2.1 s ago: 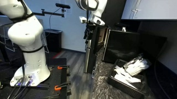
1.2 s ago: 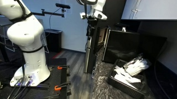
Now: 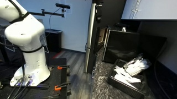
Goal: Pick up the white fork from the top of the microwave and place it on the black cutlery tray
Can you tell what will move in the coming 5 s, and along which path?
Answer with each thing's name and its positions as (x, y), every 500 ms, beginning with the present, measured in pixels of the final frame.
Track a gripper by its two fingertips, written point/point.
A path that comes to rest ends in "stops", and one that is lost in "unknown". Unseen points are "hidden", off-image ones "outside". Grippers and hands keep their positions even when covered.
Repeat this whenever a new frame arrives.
gripper: (99, 23)/(97, 21) (100, 23)/(99, 21) (107, 23)/(105, 22) (110, 20)/(104, 20) (113, 17)/(105, 18) (119, 19)/(109, 21) (126, 24)/(115, 26) (127, 24)/(117, 25) (128, 24)/(117, 25) (128, 27)/(118, 27) (128, 28)/(118, 28)

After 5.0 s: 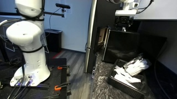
white plastic fork: (124, 29) (124, 29) (124, 29) (124, 29) (123, 26) (123, 22) (122, 21) (118, 26) (111, 34) (109, 37) (114, 40)
gripper: (128, 28)/(118, 28) (128, 29)/(119, 28) (127, 30)/(120, 29) (124, 29)/(123, 29) (125, 27)/(123, 27) (123, 21)/(122, 21) (122, 19)/(121, 19) (117, 25)/(116, 25) (111, 33)/(110, 33) (108, 37)/(107, 36) (111, 39)/(110, 38)

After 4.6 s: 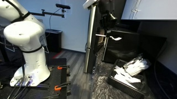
white plastic fork: (109, 37) (115, 41) (120, 45) (122, 47) (123, 49) (123, 56) (123, 63) (125, 70) (127, 73) (128, 76) (126, 76)
gripper: (108, 37)/(107, 36) (112, 40)/(111, 39) (119, 45)/(118, 45) (121, 47)/(120, 47) (122, 48)/(121, 47) (123, 56)/(123, 55) (122, 63)/(122, 62) (124, 71)/(124, 70) (127, 74)/(126, 73) (129, 74)/(129, 73) (126, 75)/(126, 74)

